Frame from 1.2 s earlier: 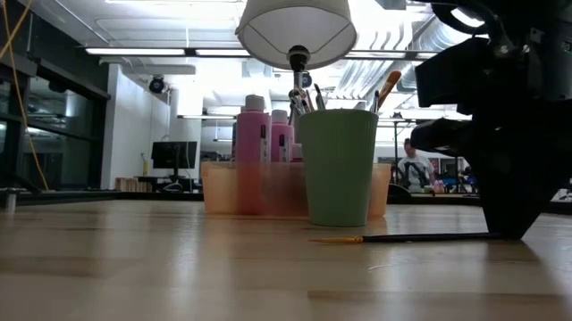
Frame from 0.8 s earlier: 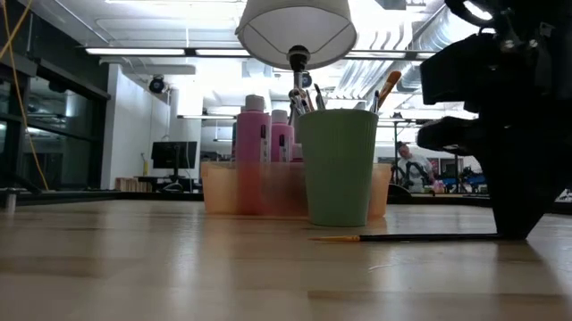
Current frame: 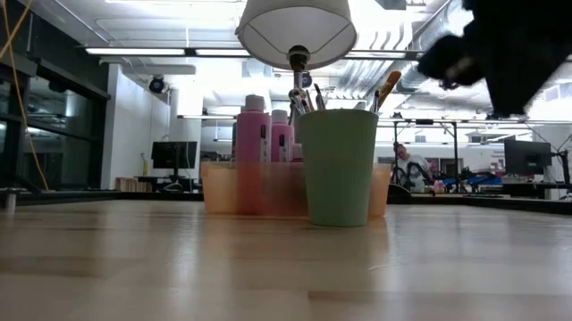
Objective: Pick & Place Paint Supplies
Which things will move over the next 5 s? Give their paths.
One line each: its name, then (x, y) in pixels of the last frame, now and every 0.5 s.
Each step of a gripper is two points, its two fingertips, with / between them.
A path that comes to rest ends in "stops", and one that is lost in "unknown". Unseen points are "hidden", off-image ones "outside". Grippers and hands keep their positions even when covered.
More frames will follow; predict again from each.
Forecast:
thin black paintbrush: (429, 116) hidden hidden hidden hidden hidden (359, 36) (349, 76) (343, 125) (345, 153) (345, 153)
robot's left gripper: outside outside outside outside outside outside outside (361, 50)/(361, 50) (350, 72)/(359, 65) (358, 44)/(373, 25) outside
robot's right gripper: (508, 114)/(508, 114) outside outside outside outside outside outside outside outside outside outside

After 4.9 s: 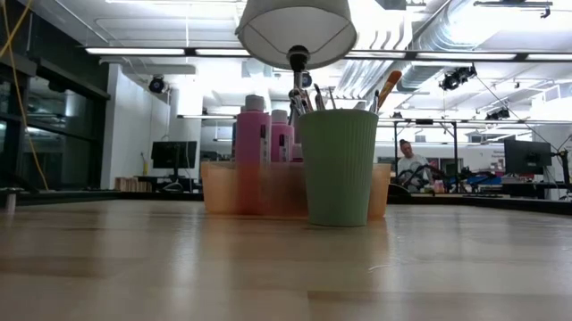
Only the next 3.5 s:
robot's left gripper: outside outside (143, 18)/outside (146, 40)/(142, 24) (156, 62)/(151, 45) (155, 71)/(150, 57) stops
robot's right gripper: outside outside (452, 9)/(441, 35) (464, 21)/(453, 45) (462, 27)/(452, 51) stops

